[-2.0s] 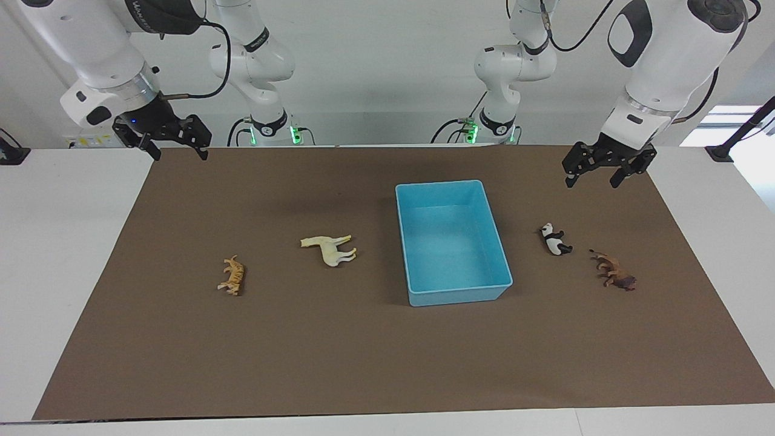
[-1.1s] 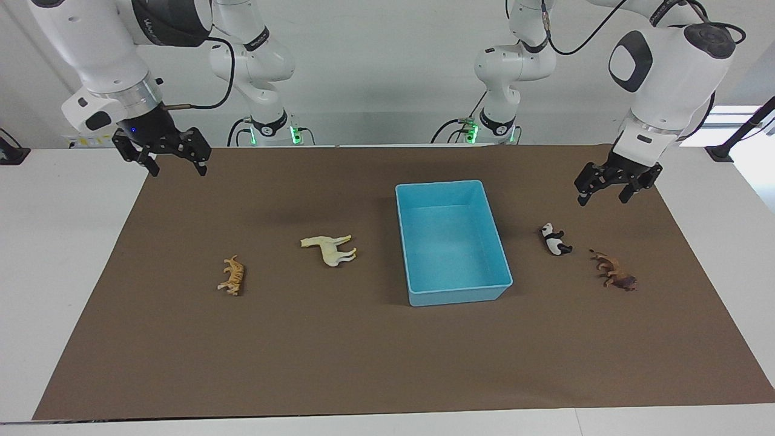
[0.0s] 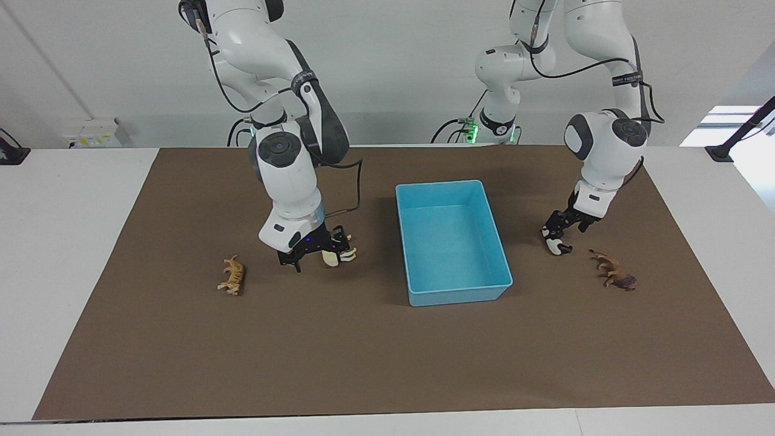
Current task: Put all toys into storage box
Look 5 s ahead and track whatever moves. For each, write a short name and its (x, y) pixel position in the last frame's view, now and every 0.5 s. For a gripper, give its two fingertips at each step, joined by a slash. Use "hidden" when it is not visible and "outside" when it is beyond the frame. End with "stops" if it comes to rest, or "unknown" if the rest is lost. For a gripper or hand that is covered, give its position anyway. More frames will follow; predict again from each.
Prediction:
black and white toy panda: (555, 241) (555, 241) (556, 241) (569, 241) (531, 229) (480, 244) (460, 260) stops
cream toy llama: (329, 249) (329, 249) (329, 249) (329, 249) (329, 249) (330, 249) (334, 251) (377, 237) (438, 225) (457, 224) (455, 223)
robot's left gripper: (554, 238)/(581, 231) (549, 241)/(577, 236) (547, 245)/(565, 243) (556, 246)/(569, 244) (534, 233)/(548, 229) (467, 224)/(487, 219) (509, 226)/(538, 212) (631, 250)/(658, 237) (625, 280)/(653, 270) (608, 285)/(636, 276) (607, 283)/(627, 276)
robot's right gripper: (301, 270)/(337, 261) (310, 267)/(344, 259) (312, 257)/(345, 250) (311, 257)/(344, 250) (313, 255)/(345, 248) (317, 258)/(347, 251) (324, 259)/(339, 257) (357, 244)/(373, 244) (439, 219)/(459, 218) (355, 244)/(392, 246) (269, 260)/(304, 265)

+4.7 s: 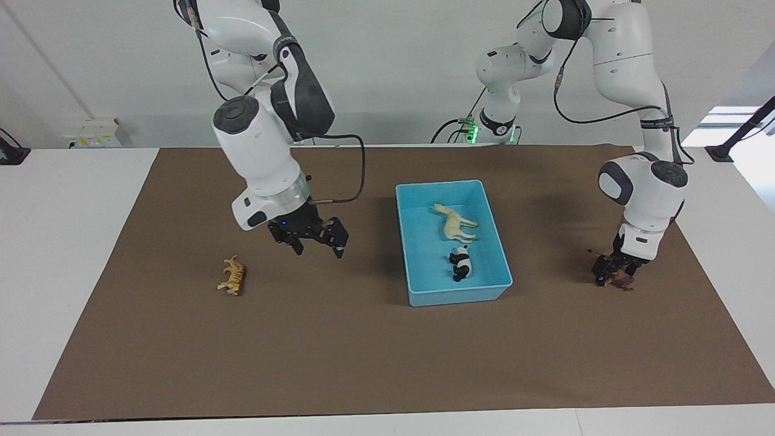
brown toy lion: (614, 272) (602, 261) (586, 250) (480, 234) (432, 241) (421, 242) stops
orange toy tiger: (232, 276) (232, 276) (232, 276) (232, 276) (232, 276) (233, 277) (233, 278) (263, 265) (380, 230) (427, 250) (443, 271)
robot's left gripper: (602, 283)/(629, 274) (611, 282)/(631, 275) (577, 263)/(597, 252) (462, 243)/(481, 232) (452, 238)/(478, 222) (555, 201)/(586, 187) (586, 162)/(626, 158) stops
robot's right gripper: (300, 253)/(336, 256) (240, 264)/(274, 269) (223, 270)/(256, 276) (216, 275)/(249, 280) (222, 276)/(253, 280) (224, 277)/(254, 281) (234, 280)/(245, 281) (251, 265)/(263, 267) (383, 227)/(395, 229) (410, 222)/(436, 226) (306, 223)/(344, 229)

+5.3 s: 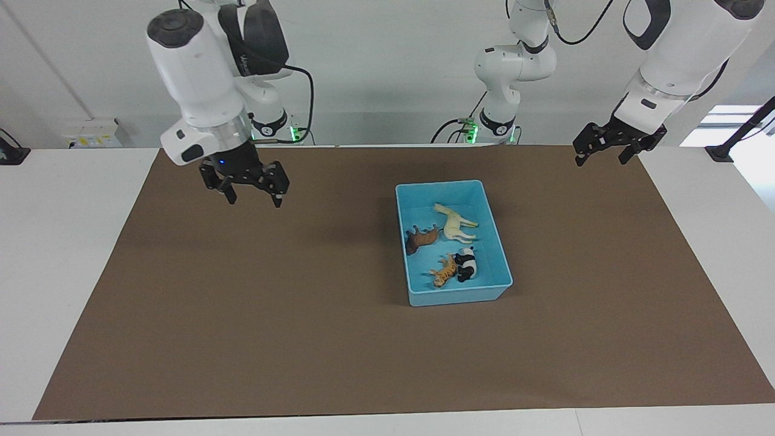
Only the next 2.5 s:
robot's right gripper: (235, 202)/(277, 205) (172, 188)/(216, 187) (149, 179)/(194, 178) stops

